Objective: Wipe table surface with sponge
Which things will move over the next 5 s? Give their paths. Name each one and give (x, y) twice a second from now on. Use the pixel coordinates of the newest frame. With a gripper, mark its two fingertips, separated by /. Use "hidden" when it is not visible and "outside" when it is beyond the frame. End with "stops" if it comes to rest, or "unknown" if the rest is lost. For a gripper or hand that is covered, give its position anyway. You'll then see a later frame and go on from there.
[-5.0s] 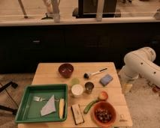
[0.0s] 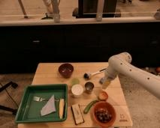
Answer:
robot's right gripper: (103, 88)/(105, 74) (101, 88)/(104, 74) (105, 87)/(104, 73) (108, 85)/(104, 71) (109, 84)/(104, 71) (109, 85)/(103, 72) (110, 85)/(103, 72) (110, 86)/(103, 74) (109, 84)/(105, 76) (108, 81)/(107, 80) (108, 82)/(107, 81)

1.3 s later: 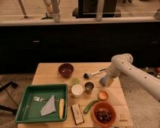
blue sponge: (106, 80) (106, 80) (106, 81) (106, 81) (106, 82) (106, 82) (106, 82) (106, 83) (106, 84) (106, 85) (107, 85)
robot's right gripper: (106, 87)/(104, 72) (108, 84)/(103, 70) (109, 85)/(103, 72) (110, 85)/(103, 72) (110, 85)/(103, 73) (110, 86)/(104, 75) (108, 82)/(106, 78) (107, 81)/(107, 80) (108, 83)/(108, 82) (108, 84)/(108, 83) (109, 85)/(108, 84)

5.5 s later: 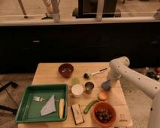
robot's right gripper: (109, 84)/(109, 83) (109, 82)/(109, 81) (110, 82)/(109, 81) (109, 81)/(108, 80) (105, 81)/(104, 80) (106, 84)/(105, 83) (111, 84)/(110, 83) (109, 82)/(108, 81) (106, 80)/(105, 79) (107, 83)/(107, 82) (111, 83)/(110, 82)

